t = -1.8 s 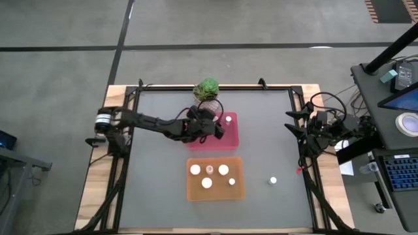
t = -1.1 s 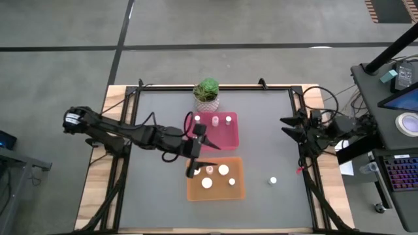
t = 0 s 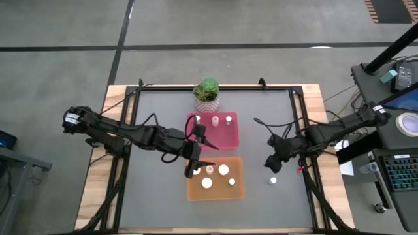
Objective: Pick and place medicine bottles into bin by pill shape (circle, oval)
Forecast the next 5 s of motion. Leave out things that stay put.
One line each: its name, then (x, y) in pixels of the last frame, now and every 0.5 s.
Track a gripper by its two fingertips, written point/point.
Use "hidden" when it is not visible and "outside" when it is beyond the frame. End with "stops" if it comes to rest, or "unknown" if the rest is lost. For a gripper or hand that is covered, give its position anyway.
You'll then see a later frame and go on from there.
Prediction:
robot's left gripper: (219, 149)/(215, 163) (218, 147)/(215, 160) (218, 147)/(215, 160) (218, 147)/(215, 160) (218, 147)/(215, 160) (218, 147)/(215, 160) (218, 147)/(215, 160) (218, 147)/(215, 160) (216, 147)/(214, 160) (214, 146)/(211, 158) (204, 138)/(203, 151)
robot's right gripper: (265, 166)/(269, 161) (270, 175)/(276, 168) (272, 187)/(278, 180) (270, 189)/(277, 181) (269, 187)/(276, 179) (269, 187)/(275, 180) (269, 186)/(272, 183) (271, 185)/(273, 182) (263, 167)/(265, 163) (250, 152)/(252, 148) (239, 141)/(241, 138)

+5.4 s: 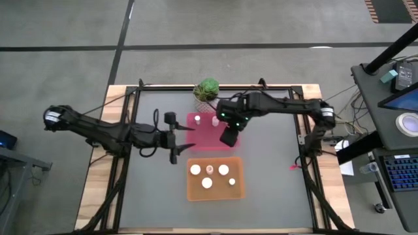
small white-capped medicine bottle: hidden hidden hidden (205, 130) hidden hidden hidden hidden hidden (224, 129) (224, 129)
robot's left gripper: (195, 130)/(196, 143) (188, 124)/(190, 137) (188, 125)/(190, 137) (187, 124)/(189, 137) (186, 124)/(188, 137) (186, 124)/(188, 137) (186, 124)/(188, 137) (186, 124)/(188, 137) (186, 124)/(188, 136) (186, 124)/(188, 137) (184, 118)/(187, 130)
robot's right gripper: (228, 135)/(230, 131) (216, 127)/(218, 123) (211, 124)/(212, 120) (204, 126)/(205, 123) (211, 130)/(212, 126) (214, 128)/(216, 125) (220, 129)/(221, 126) (221, 129)/(222, 125) (221, 129)/(223, 123) (222, 126)/(224, 119) (230, 126)/(231, 117)

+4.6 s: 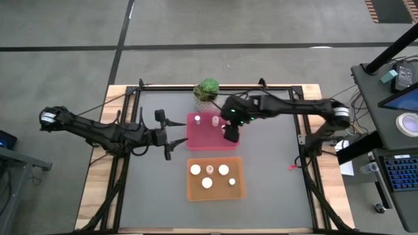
robot's left gripper: (186, 125)/(188, 137) (183, 116)/(187, 128) (178, 128)/(179, 133) (170, 130)/(170, 130) (163, 130)/(163, 130) (158, 129)/(158, 129) (159, 129)/(159, 129) (161, 131)/(161, 131) (166, 135)/(166, 135) stops
robot's right gripper: (222, 127)/(224, 119) (234, 125)/(235, 117) (250, 125)/(250, 118) (257, 119)/(257, 119) (259, 119)/(259, 119) (266, 119)/(266, 119) (274, 120)/(274, 120) (269, 125)/(269, 125) (265, 131)/(265, 131) stops

